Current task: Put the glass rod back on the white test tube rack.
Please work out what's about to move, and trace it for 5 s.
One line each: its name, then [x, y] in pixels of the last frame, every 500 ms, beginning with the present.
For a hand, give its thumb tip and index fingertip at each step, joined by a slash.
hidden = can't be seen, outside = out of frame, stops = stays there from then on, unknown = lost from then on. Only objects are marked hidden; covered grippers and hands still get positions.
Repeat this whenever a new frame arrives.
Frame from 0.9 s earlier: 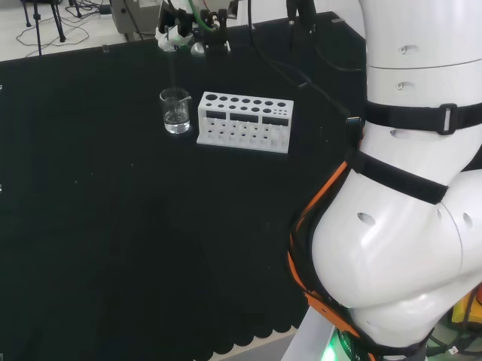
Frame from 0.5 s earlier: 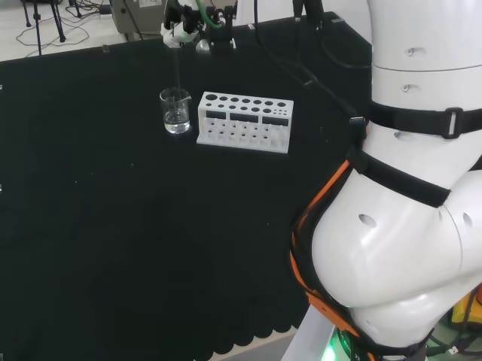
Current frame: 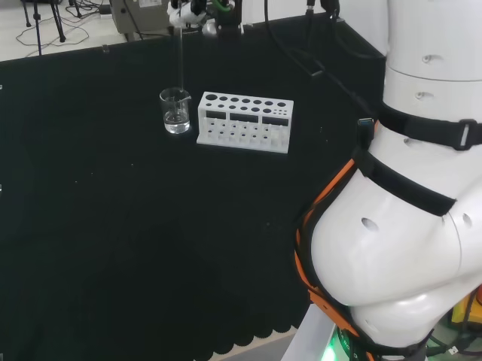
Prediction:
glass rod: [181, 47] [194, 24] [210, 24] [219, 29] [219, 37] [216, 45] [213, 48] [211, 53] [212, 62] [215, 71] [213, 75]
robot hand: [172, 12]/[179, 20] outside outside [215, 0]/[220, 4] [214, 4]/[219, 12] [210, 12]/[215, 20] [207, 16]/[212, 24] [205, 20]/[210, 29] [206, 29]/[211, 37] [209, 38]/[214, 47] [208, 41]/[213, 50]

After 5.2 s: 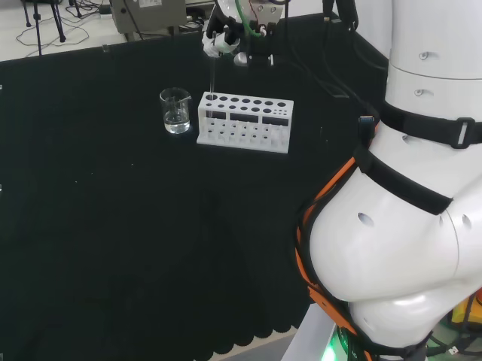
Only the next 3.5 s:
glass rod: [212, 76] [211, 81] [211, 83] [211, 85] stops
robot hand: [208, 42]/[212, 51] [205, 47]/[210, 56] [205, 49]/[210, 58] [206, 51]/[210, 60] [204, 52]/[208, 62] [199, 49]/[204, 63] [199, 46]/[204, 63] [203, 42]/[208, 60]

